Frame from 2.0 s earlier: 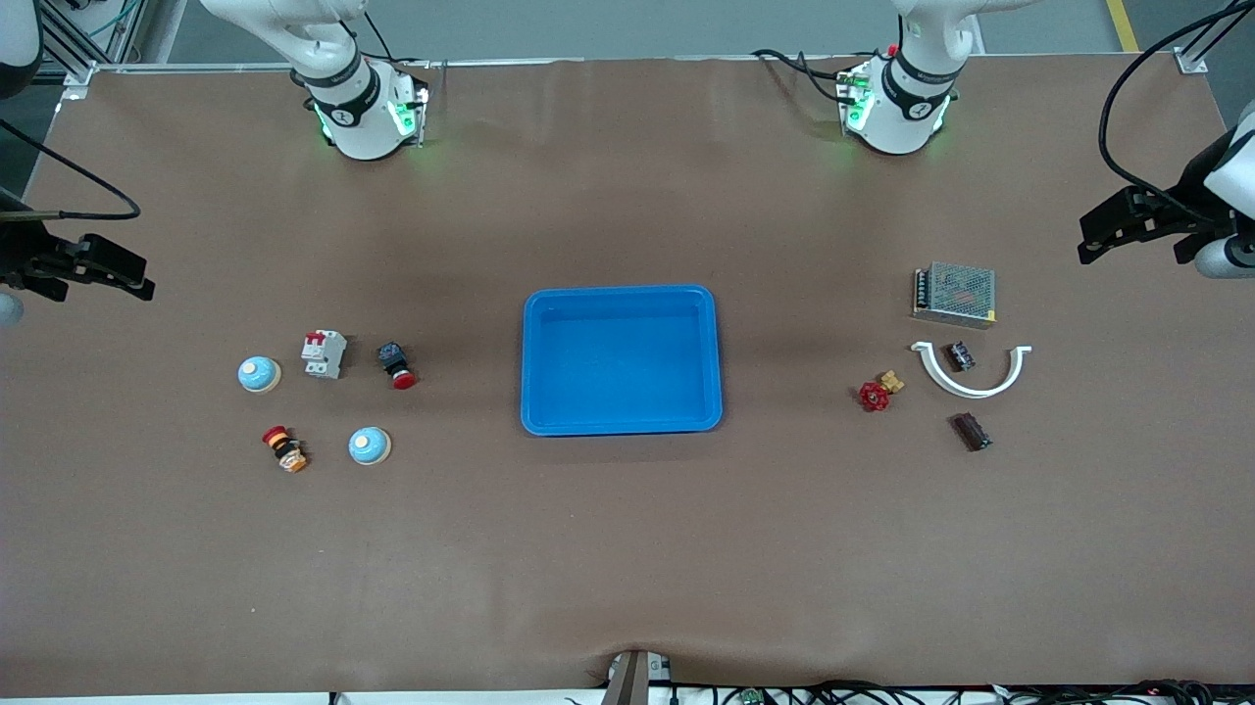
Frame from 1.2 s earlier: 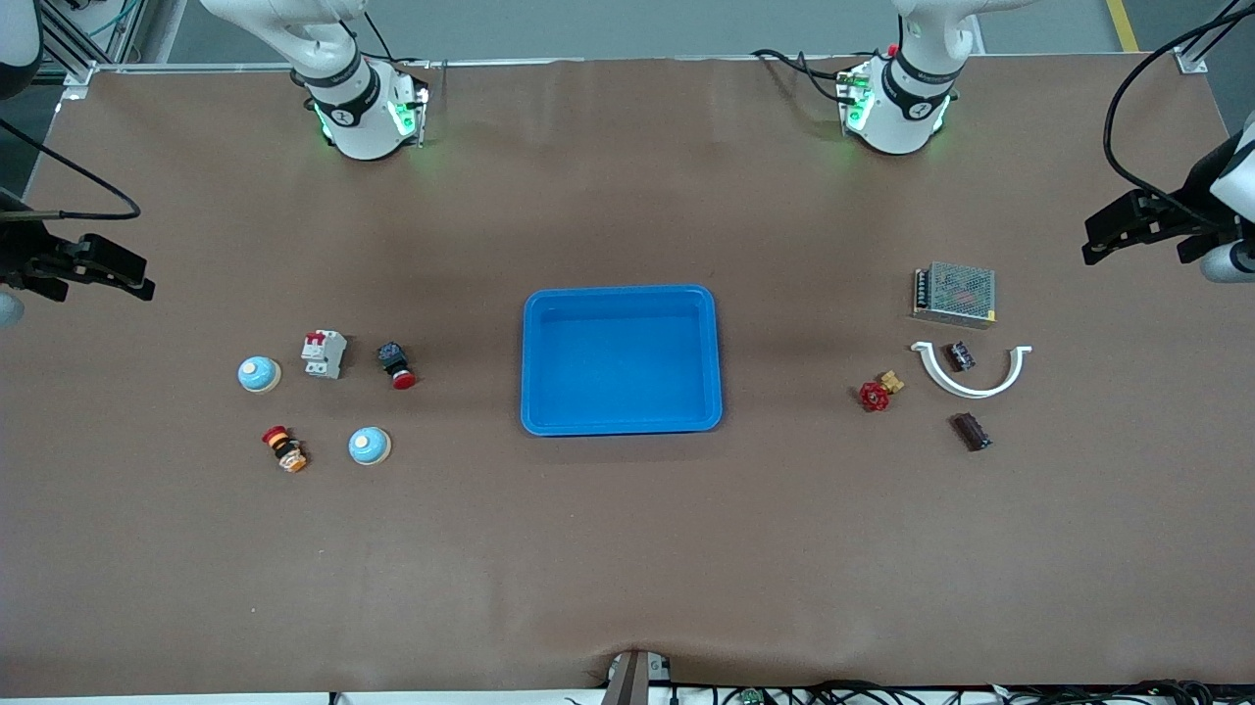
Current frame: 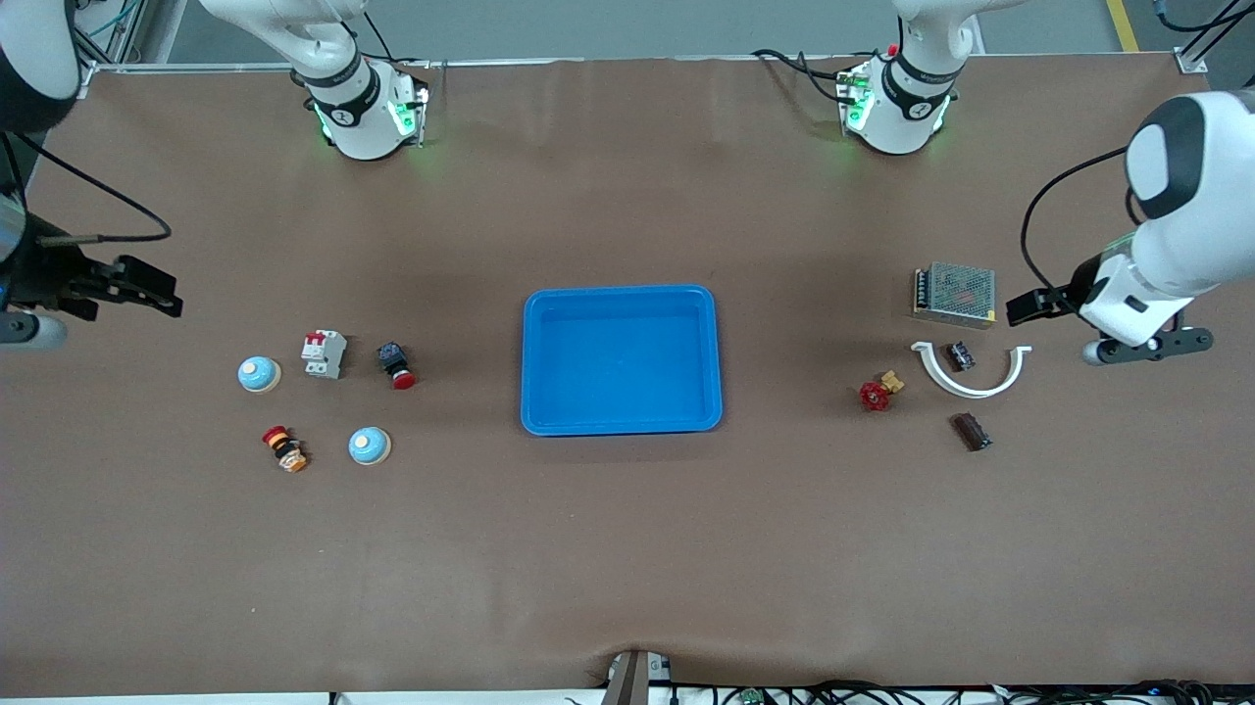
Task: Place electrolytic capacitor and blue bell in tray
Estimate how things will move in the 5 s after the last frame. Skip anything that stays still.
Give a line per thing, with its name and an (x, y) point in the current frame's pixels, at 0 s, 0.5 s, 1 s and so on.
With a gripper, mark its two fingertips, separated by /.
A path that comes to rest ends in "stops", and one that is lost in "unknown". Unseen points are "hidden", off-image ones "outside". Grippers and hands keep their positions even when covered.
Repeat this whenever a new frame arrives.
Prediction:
black electrolytic capacitor with gray stripe: (959, 354) (959, 354) (959, 354) (959, 354) (959, 354) (930, 347) (849, 342) (763, 338) (696, 339) (673, 347) hidden
robot's left gripper: (1011, 318)/(1072, 308) (980, 336)/(1026, 323) (965, 352)/(998, 340) (950, 358)/(977, 349) (951, 360)/(967, 355) (924, 350)/(941, 344) (837, 343)/(854, 335) (745, 337)/(761, 328) (696, 337)/(711, 326) (672, 344)/(685, 332) (666, 365)/(695, 335)
robot's right gripper: (102, 315)/(179, 311) (186, 377)/(257, 368) (257, 401)/(320, 391) (293, 408)/(351, 398) (319, 436)/(374, 426) (336, 449)/(388, 440) (333, 449)/(384, 438) (339, 447)/(389, 435) (342, 445)/(393, 434) (352, 445)/(387, 437) (365, 444)/(401, 437)

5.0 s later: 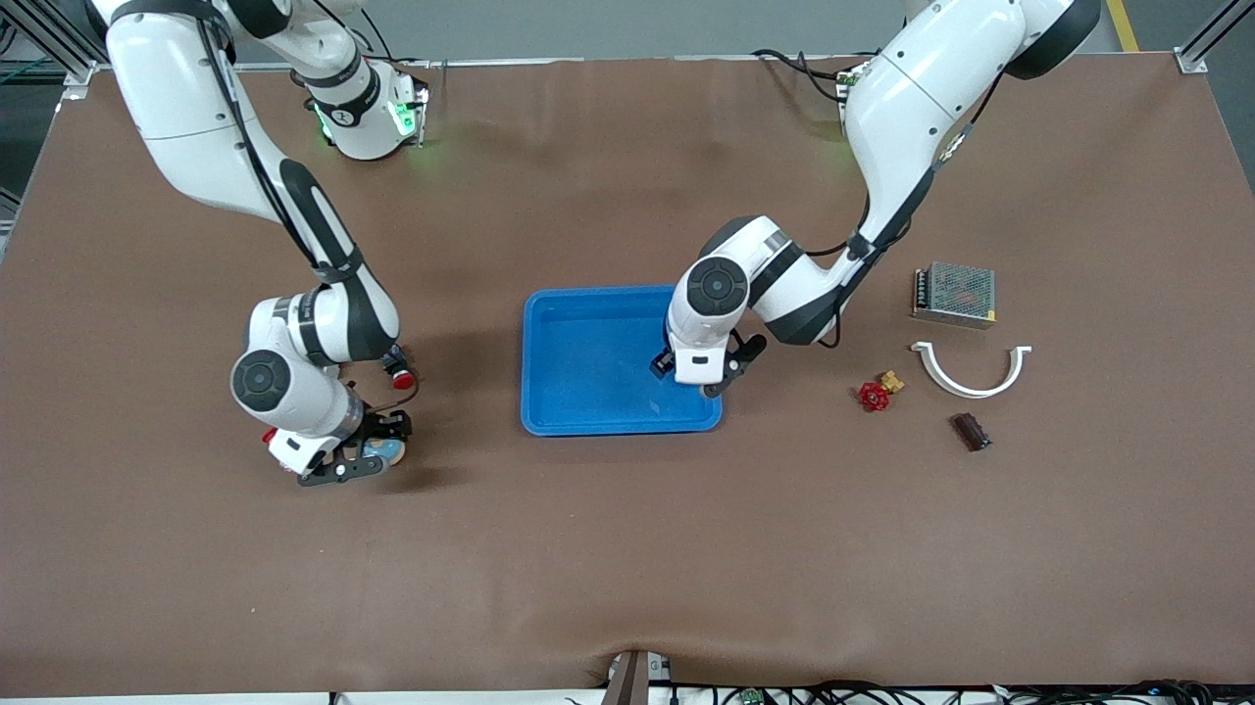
blue bell: (384, 446) (487, 403) (577, 341) hidden hidden hidden hidden (592, 325) stops
dark electrolytic capacitor: (971, 431) (971, 431) hidden (971, 431) (971, 431) (971, 431) (970, 432) (963, 435) (930, 434) (873, 424) (814, 413)
robot's left gripper: (666, 365)/(695, 335) (755, 415)/(789, 373) (880, 441)/(923, 407) (971, 440)/(1018, 412) (971, 439)/(1006, 419) (969, 435)/(985, 425) (964, 441)/(979, 432) (965, 443)/(980, 435) (933, 444)/(948, 433) (877, 437)/(890, 425) (817, 422)/(829, 409)
robot's right gripper: (366, 443)/(402, 436) (466, 393)/(502, 395) (547, 333)/(582, 339) (567, 316)/(601, 322) (571, 316)/(604, 322) (577, 316)/(610, 321) (571, 313)/(618, 320) (534, 275)/(588, 279) (388, 302)/(448, 294) (275, 336)/(332, 319) (218, 367)/(273, 344)

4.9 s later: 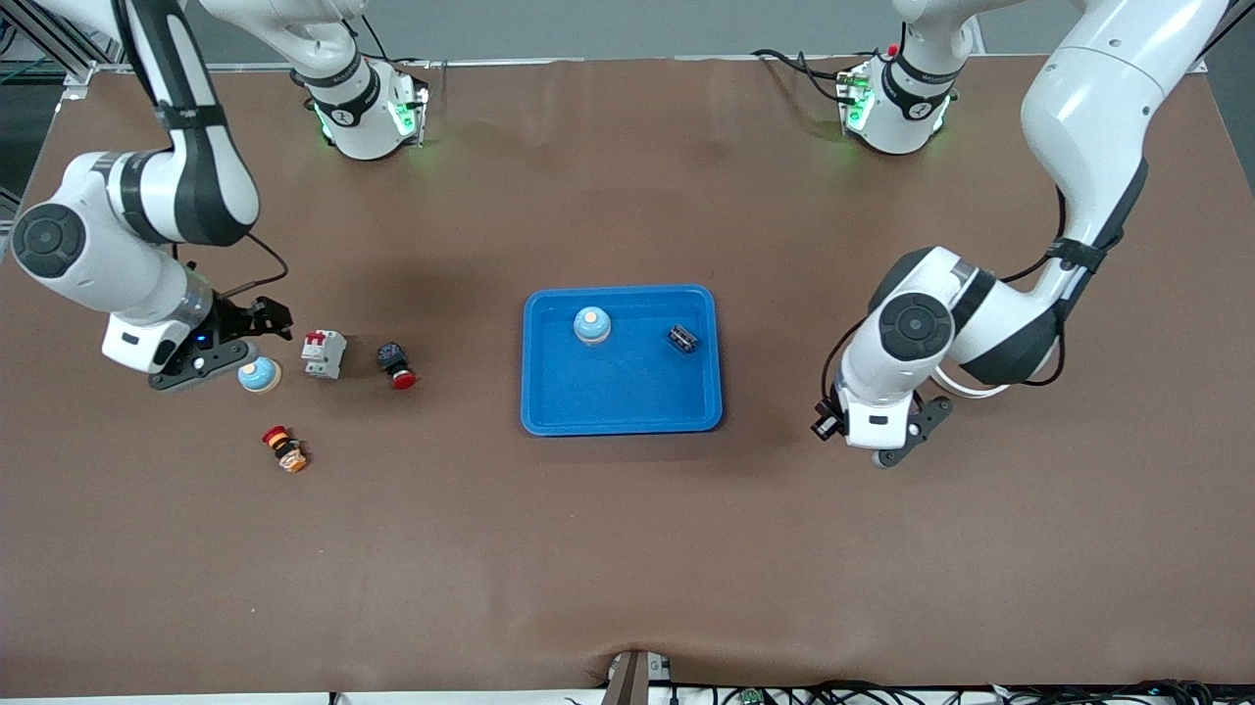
blue bell: (259, 372) (259, 372) (259, 372) (259, 372) (259, 372) (259, 372) (259, 372) (258, 372) (247, 365) (290, 356) (444, 341)
dark electrolytic capacitor: (831, 417) (764, 400) (702, 380) (673, 380) stops
robot's left gripper: (831, 426)/(844, 413) (770, 407)/(782, 395) (710, 383)/(722, 371) (674, 384)/(684, 371) (671, 391)/(683, 376) (669, 425)/(698, 384) (732, 457)/(768, 412) (815, 468)/(863, 428) (959, 442)/(1022, 413) (1030, 394)/(1105, 378) (1070, 332)/(1153, 324)
robot's right gripper: (230, 358)/(286, 336) (201, 384)/(253, 358) (209, 393)/(258, 367) (213, 392)/(261, 366) (225, 383)/(272, 358) (231, 385)/(276, 361) (233, 385)/(278, 362) (241, 384)/(273, 366) (233, 376)/(265, 357) (255, 359)/(295, 342) (427, 341)/(470, 337)

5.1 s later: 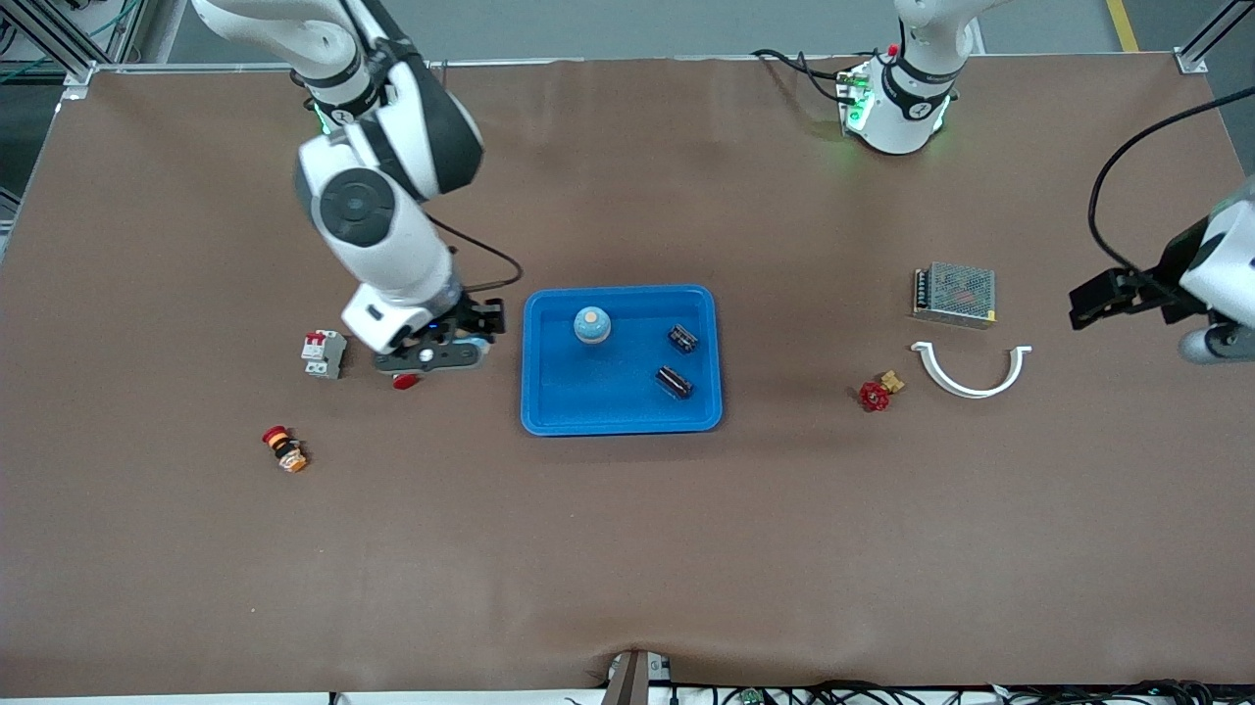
blue bell: (473, 339) hidden hidden hidden hidden hidden (578, 374) stops
robot's left gripper: (1077, 320)/(1161, 314) (1085, 266)/(1173, 263) (1057, 228)/(1144, 228) (1050, 224)/(1136, 226) (1018, 221)/(1104, 226) (1029, 223)/(1115, 226) (1038, 222)/(1121, 225) (1036, 225)/(1119, 227) (1051, 228)/(1134, 227) stops
robot's right gripper: (449, 340)/(491, 337) (516, 367)/(554, 368) (548, 370)/(584, 372) (561, 370)/(595, 370) (560, 370)/(596, 371) (551, 364)/(602, 364) (478, 314)/(539, 310) (331, 286)/(400, 275) (170, 298)/(242, 294) (95, 312)/(172, 309) (89, 317)/(167, 315)

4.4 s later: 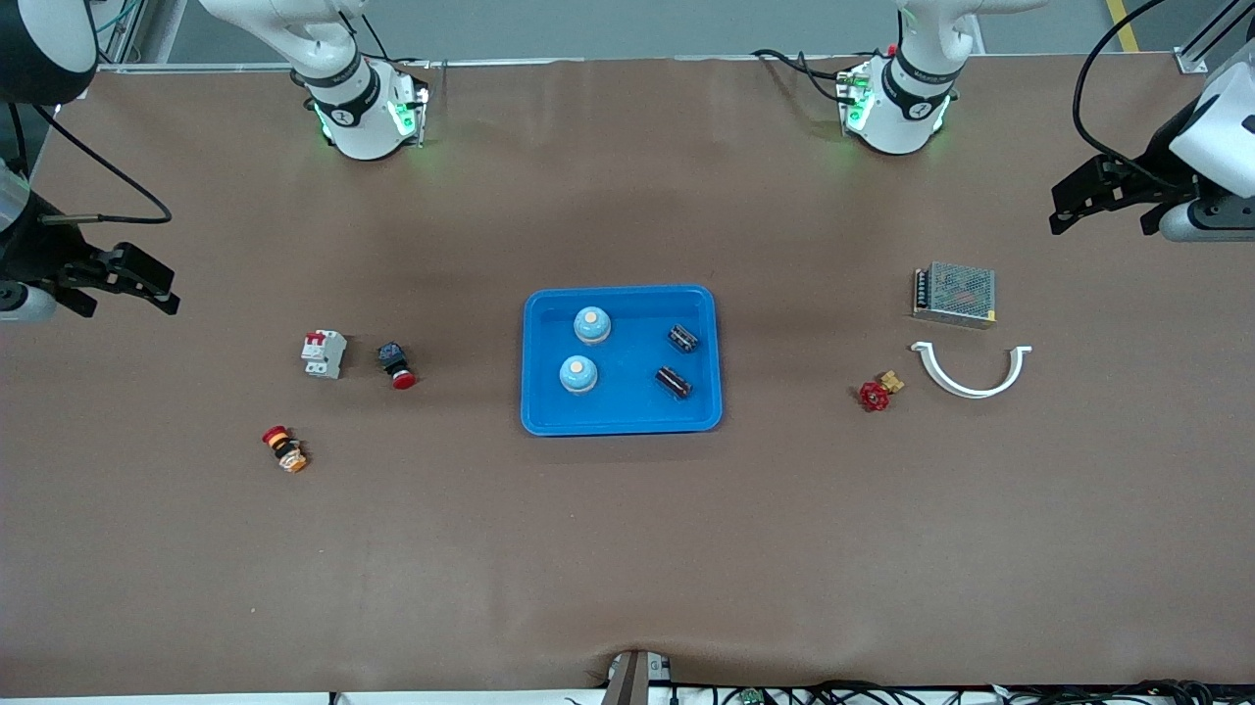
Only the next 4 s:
robot's right gripper: (100, 311)/(176, 308) (89, 317)/(167, 315) (91, 317)/(168, 314) (92, 317)/(169, 314) (93, 316)/(171, 313) (95, 316)/(172, 313) (97, 316)/(175, 313) (76, 303)/(157, 300) (69, 298)/(152, 295)

